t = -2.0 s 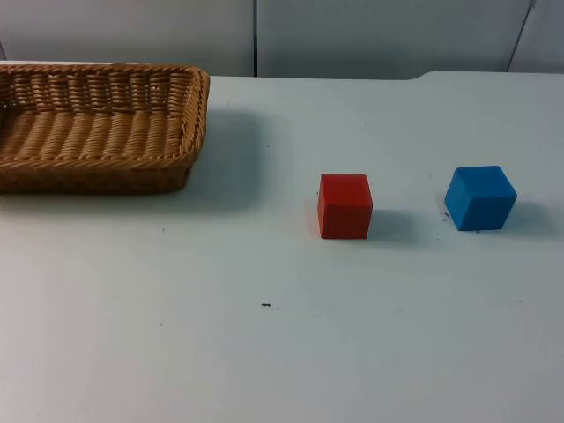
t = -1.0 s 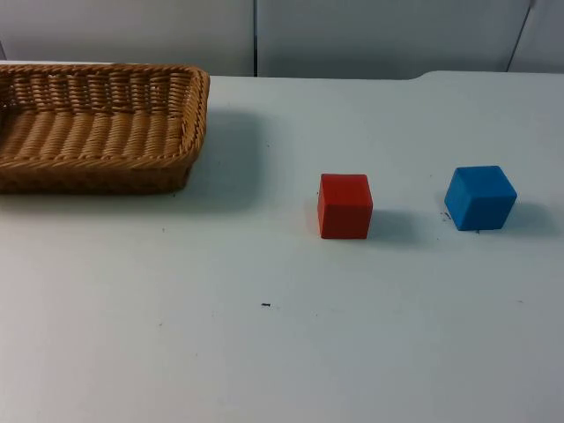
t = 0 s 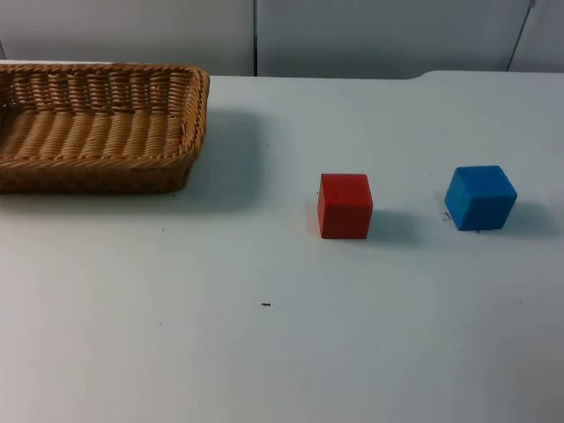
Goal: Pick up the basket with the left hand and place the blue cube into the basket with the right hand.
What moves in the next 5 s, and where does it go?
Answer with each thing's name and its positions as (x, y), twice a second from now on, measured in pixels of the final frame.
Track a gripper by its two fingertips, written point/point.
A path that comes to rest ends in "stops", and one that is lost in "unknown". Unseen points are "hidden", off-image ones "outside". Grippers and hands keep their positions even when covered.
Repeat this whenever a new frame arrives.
brown wicker basket: (97, 129) (97, 129) (97, 129) (97, 129) (106, 108) (116, 81) (118, 87) (96, 176) (101, 191) (114, 187) (119, 175)
robot's left gripper: outside outside/(31, 41) (44, 181)/(79, 108) (101, 191)/(126, 121) (80, 173)/(90, 140) (63, 141)/(66, 132) (37, 86)/(45, 77) outside (3, 178)/(14, 174) (19, 185)/(29, 181) (23, 172)/(33, 168)
robot's right gripper: outside outside outside outside outside outside outside outside (554, 30)/outside (498, 118)/outside (461, 176)/(534, 174)

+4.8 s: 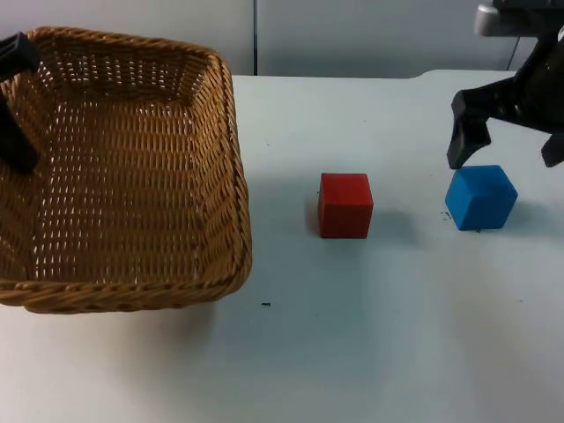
blue cube: (480, 197) (483, 197) (485, 197) (496, 154) (520, 48) (409, 24) (265, 22) (201, 60) (173, 113) (165, 150) (165, 162)
robot's right gripper: (464, 165)/(537, 161) (452, 189)/(523, 189) (460, 203)/(500, 204) (463, 196)/(501, 197) (497, 72)/(542, 71) outside outside (165, 72)/(215, 61) (132, 117)/(179, 105) (132, 176)/(176, 162) (126, 170)/(172, 156)

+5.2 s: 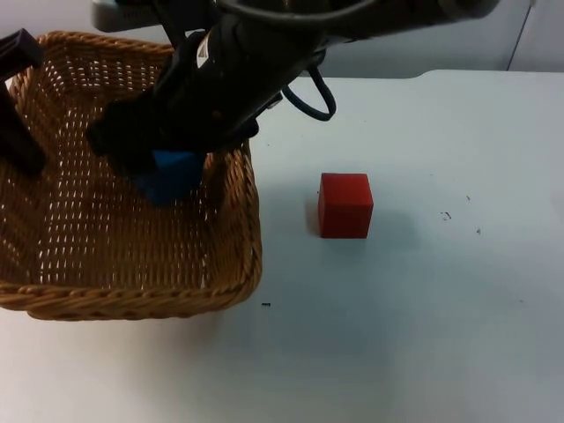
brown wicker basket: (127, 179) (126, 175) (134, 198) (136, 203) (137, 201) (137, 199) (137, 204) (137, 209) stops
blue cube: (166, 163) (164, 156) (174, 179) (175, 183) (174, 181) (173, 179) (171, 182) stops
robot's left gripper: (31, 174)/(41, 169) (32, 174)/(42, 169) (46, 200)/(55, 196) (61, 192)/(70, 188) (63, 206)/(71, 202) (61, 204)/(70, 200) (51, 207)/(74, 199) (36, 206)/(80, 193) (6, 101)/(55, 86) outside outside
robot's right gripper: (118, 173)/(179, 153) (115, 91)/(184, 72) (154, 3)/outside (291, 74)/(360, 44) (477, 2)/outside outside outside outside outside outside outside

